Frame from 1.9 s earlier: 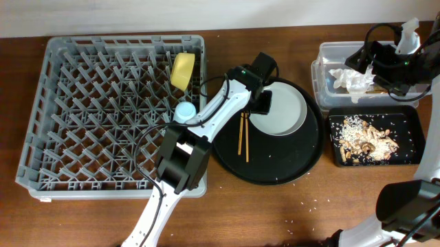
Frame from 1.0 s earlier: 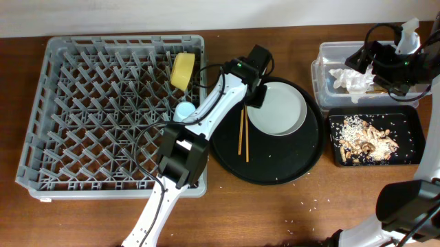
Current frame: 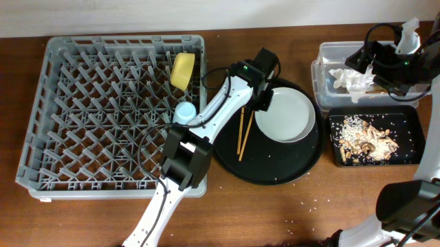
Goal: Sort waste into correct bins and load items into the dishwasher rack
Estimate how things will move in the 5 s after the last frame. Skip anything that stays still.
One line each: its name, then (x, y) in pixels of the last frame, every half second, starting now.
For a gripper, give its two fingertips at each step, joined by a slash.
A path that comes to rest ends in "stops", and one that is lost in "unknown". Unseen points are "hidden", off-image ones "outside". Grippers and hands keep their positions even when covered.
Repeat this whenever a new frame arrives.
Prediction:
pale grey plate: (285, 115) (234, 75) (193, 43) (141, 54) (144, 60) hidden (151, 62) (151, 62) (151, 62) (151, 62) hidden
wooden chopstick: (242, 120) (242, 120) (242, 120) (242, 120) (242, 120) (242, 120) (242, 120) (242, 120) (242, 120) (240, 121) (210, 105)
robot's left gripper: (260, 105)/(260, 105) (236, 59)/(236, 59) (146, 25)/(146, 25) (121, 29)/(121, 29) (128, 42)/(134, 45) (157, 43)/(180, 51) (244, 85)/(260, 91) (238, 111)/(252, 116) (239, 116)/(248, 120) (242, 120)/(242, 120) (226, 77)/(226, 77)

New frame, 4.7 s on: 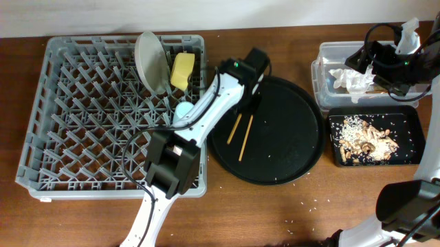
wooden chopstick: (242, 111) (188, 101) (159, 112) (162, 136) (164, 147) (164, 147) (164, 147) (164, 147) (164, 147) hidden hidden
wooden chopstick: (250, 127) (250, 127) (250, 127) (250, 127) (250, 127) (250, 127) (250, 127) (250, 127) (245, 121) (223, 92) (195, 64)
robot's left gripper: (244, 108)/(244, 108) (210, 66)/(210, 66) (160, 111)/(160, 111) (148, 125)/(164, 126) (205, 88)/(221, 90) (241, 118)/(255, 123) (243, 123)/(256, 128) (246, 127)/(252, 129) (247, 127)/(251, 129) (253, 118)/(253, 118) (197, 58)/(197, 58)

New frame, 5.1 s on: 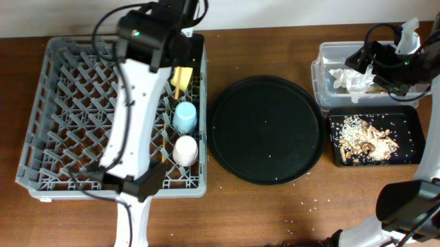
wooden chopstick: (181, 58) (167, 99) (154, 139) (153, 149) stops
robot's left gripper: (184, 53)/(184, 53) (148, 118)/(148, 118) (154, 140)/(155, 140) (154, 121)/(167, 121) (208, 73)/(244, 81) (210, 74)/(246, 82) (210, 74)/(245, 82) (210, 73)/(245, 82) (209, 73)/(245, 81) (209, 73)/(245, 81) (202, 78)/(238, 86)
robot's right gripper: (346, 62)/(372, 78) (346, 62)/(372, 78) (346, 62)/(372, 78) (346, 62)/(372, 78) (346, 62)/(372, 78) (346, 62)/(372, 78) (311, 60)/(349, 62) (312, 85)/(353, 81) (307, 141)/(344, 135) (301, 151)/(335, 147) (301, 151)/(335, 147)

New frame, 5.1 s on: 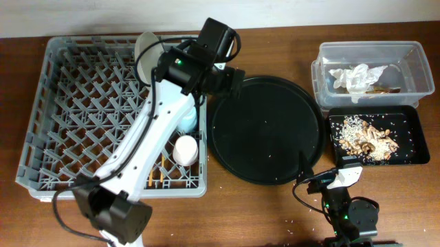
robot's left gripper: (199, 74)/(235, 83) (100, 104)/(143, 103) (96, 154)/(135, 148) (110, 158)/(148, 157) stops

